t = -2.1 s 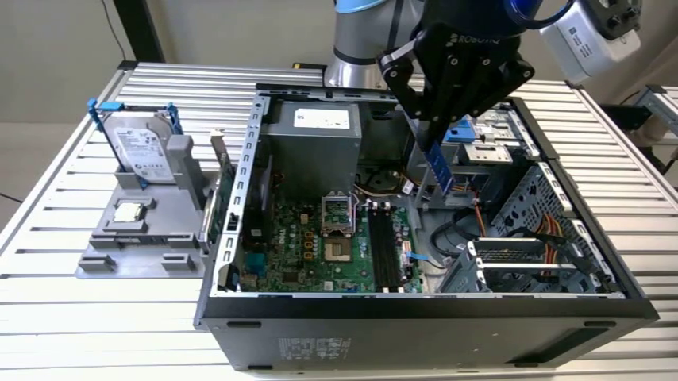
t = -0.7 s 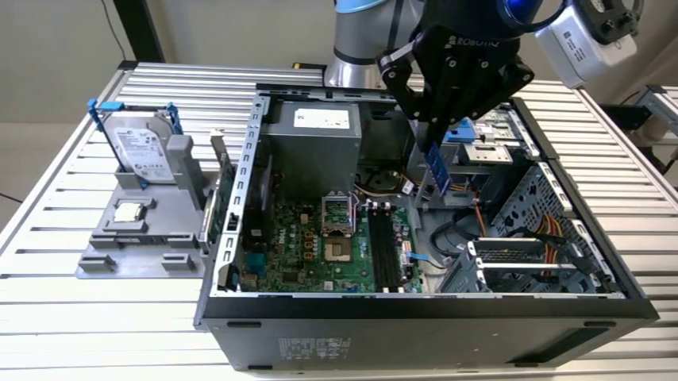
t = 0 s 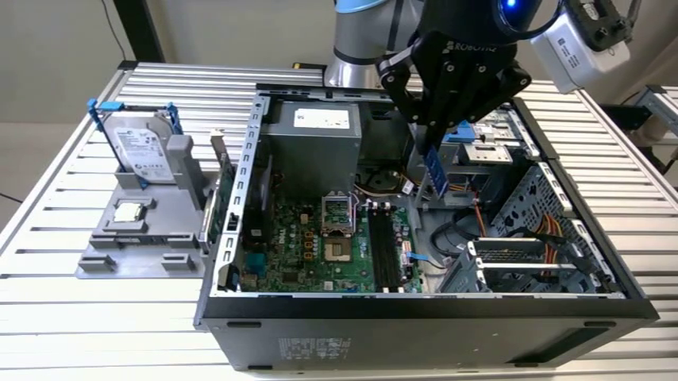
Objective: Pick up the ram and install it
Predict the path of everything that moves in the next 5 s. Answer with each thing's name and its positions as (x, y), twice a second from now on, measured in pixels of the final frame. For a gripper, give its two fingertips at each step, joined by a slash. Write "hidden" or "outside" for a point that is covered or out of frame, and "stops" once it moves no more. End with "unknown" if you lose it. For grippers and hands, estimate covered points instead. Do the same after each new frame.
blue RAM stick: (427, 147) (426, 148) (424, 150) (423, 152) (421, 154) (420, 156) (419, 158) (418, 160) stops
gripper: (426, 149)/(426, 149) (425, 149)/(425, 149) (423, 150)/(423, 150) (423, 152)/(423, 152) (422, 154)/(422, 154) (421, 157)/(421, 157) (419, 160)/(419, 160) (418, 163)/(418, 163) stops

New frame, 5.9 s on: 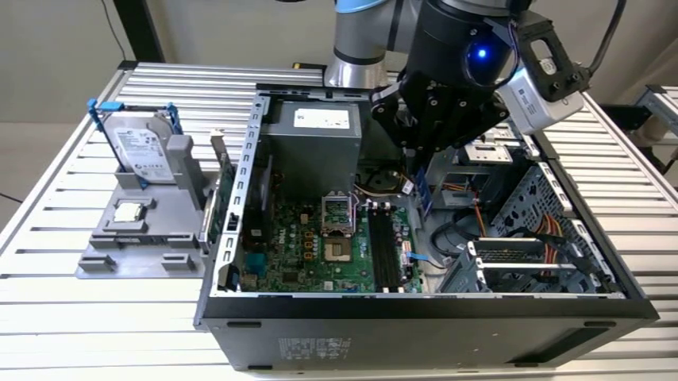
blue RAM stick: (417, 166) (417, 167) (416, 168) (415, 170) (414, 173) (414, 175) (413, 178) (413, 181) (412, 183) stops
gripper: (416, 169)/(416, 169) (416, 170)/(416, 170) (415, 171)/(415, 171) (415, 172)/(415, 172) (414, 174)/(414, 174) (414, 176)/(414, 176) (413, 178)/(413, 178) (412, 182)/(412, 182) (411, 184)/(411, 184) stops

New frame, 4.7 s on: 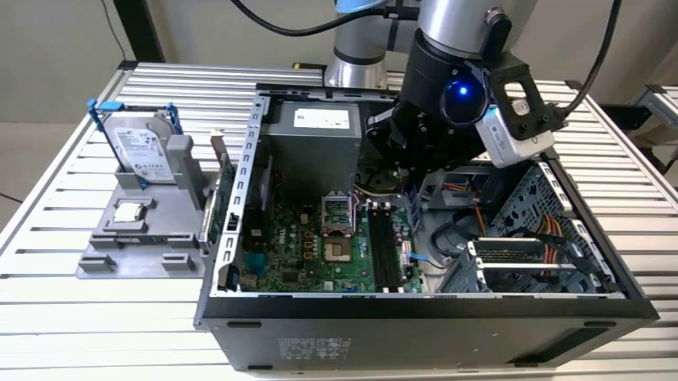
blue RAM stick: (411, 186) (411, 187) (411, 188) (411, 189) (412, 190) (412, 192) (412, 194) (412, 196) (411, 198) (411, 200) (411, 203)
gripper: (411, 186)/(411, 186) (410, 188)/(410, 188) (410, 189)/(410, 189) (411, 190)/(411, 190) (412, 191)/(412, 191) (413, 193)/(413, 193) (413, 196)/(413, 196) (412, 199)/(412, 199) (412, 202)/(412, 202) stops

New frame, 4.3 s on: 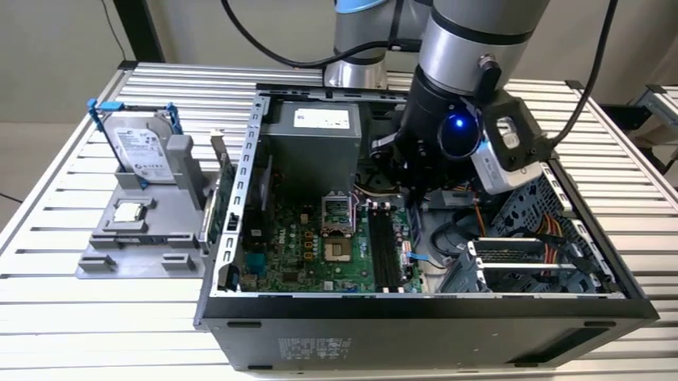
blue RAM stick: (411, 199) (411, 202) (410, 205) (410, 208) (410, 211) (410, 212) (409, 214) (409, 214) (408, 216) (407, 218) (405, 221)
gripper: (411, 203)/(411, 203) (411, 205)/(411, 205) (411, 208)/(411, 208) (411, 212)/(411, 212) (411, 214)/(411, 214) (411, 217)/(411, 217) (410, 219)/(410, 219) (410, 220)/(410, 220) (410, 221)/(410, 221) (409, 224)/(409, 224) (407, 227)/(407, 227)

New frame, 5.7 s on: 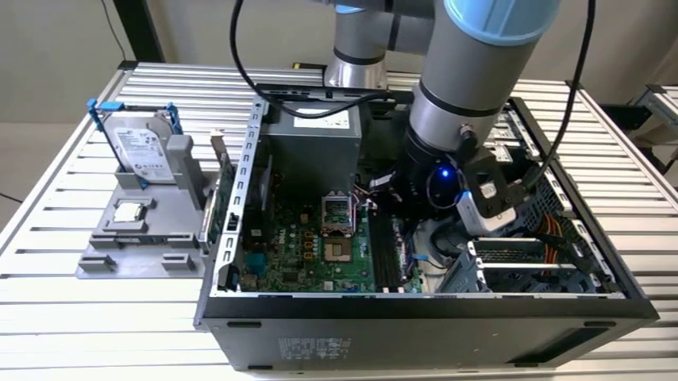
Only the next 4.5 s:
blue RAM stick: (403, 225) (402, 228) (401, 231) (400, 234) (399, 236) stops
gripper: (406, 230)/(406, 230) (405, 232)/(405, 232) (404, 235)/(404, 235) (403, 237)/(403, 237) (401, 239)/(401, 239) stops

